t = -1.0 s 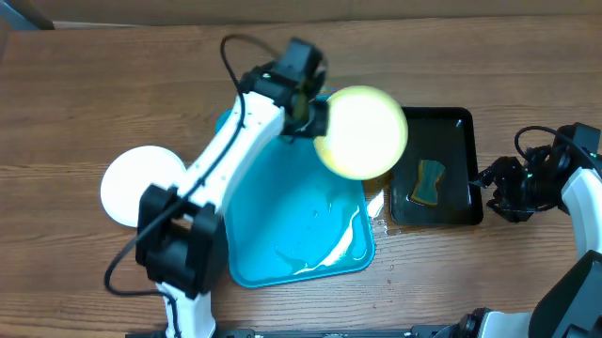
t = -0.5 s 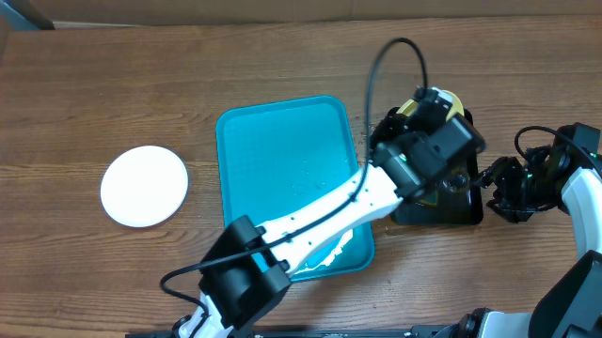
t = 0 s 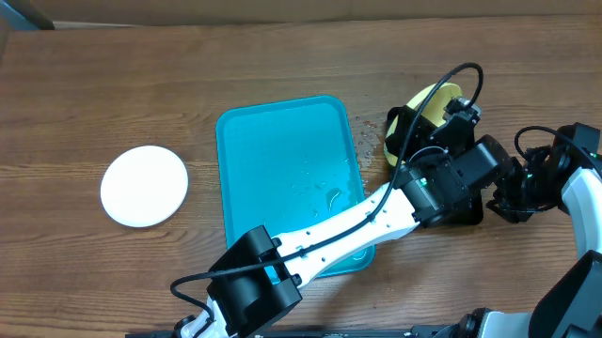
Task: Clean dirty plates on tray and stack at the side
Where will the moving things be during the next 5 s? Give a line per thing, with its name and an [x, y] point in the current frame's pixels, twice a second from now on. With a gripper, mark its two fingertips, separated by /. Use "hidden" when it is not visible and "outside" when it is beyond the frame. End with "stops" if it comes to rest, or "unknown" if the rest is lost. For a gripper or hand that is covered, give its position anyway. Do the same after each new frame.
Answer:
yellow plate: [423, 125] [420, 123] [415, 121] [357, 117] [264, 111] [151, 152] [140, 181] [144, 185] stops
robot's left gripper: [400, 111]/[400, 111] [398, 109]/[399, 109] [383, 123]/[384, 123] [385, 105]/[385, 106] [251, 106]/[251, 106] [89, 175]/[89, 175] [99, 212]/[101, 209] [101, 194]/[121, 169] [188, 162]/[236, 165] [202, 170]/[251, 181] [206, 170]/[253, 178]
robot's right gripper: [471, 181]/[487, 203] [471, 181]/[487, 202] [471, 181]/[487, 203] [471, 181]/[487, 203] [471, 182]/[487, 204] [471, 182]/[487, 203] [471, 182]/[487, 203] [470, 180]/[486, 201] [417, 171]/[443, 179] [356, 175]/[397, 167] [359, 183]/[399, 176]

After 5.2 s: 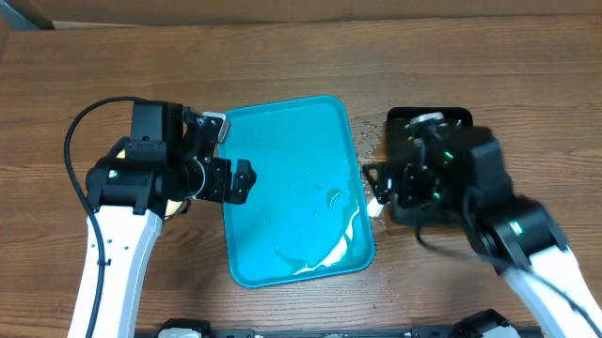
robot's left gripper: [208, 171]/[254, 178] [212, 173]/[257, 179] [214, 175]/[258, 180] [214, 175]/[258, 180] [214, 175]/[258, 180] [203, 163]/[252, 174] [184, 178]/[238, 190] [180, 193]/[231, 198] [188, 199]/[235, 202] stops
robot's right gripper: [368, 166]/[411, 156] [426, 181]/[476, 173] [431, 190]/[478, 181] [426, 195]/[472, 187] stops

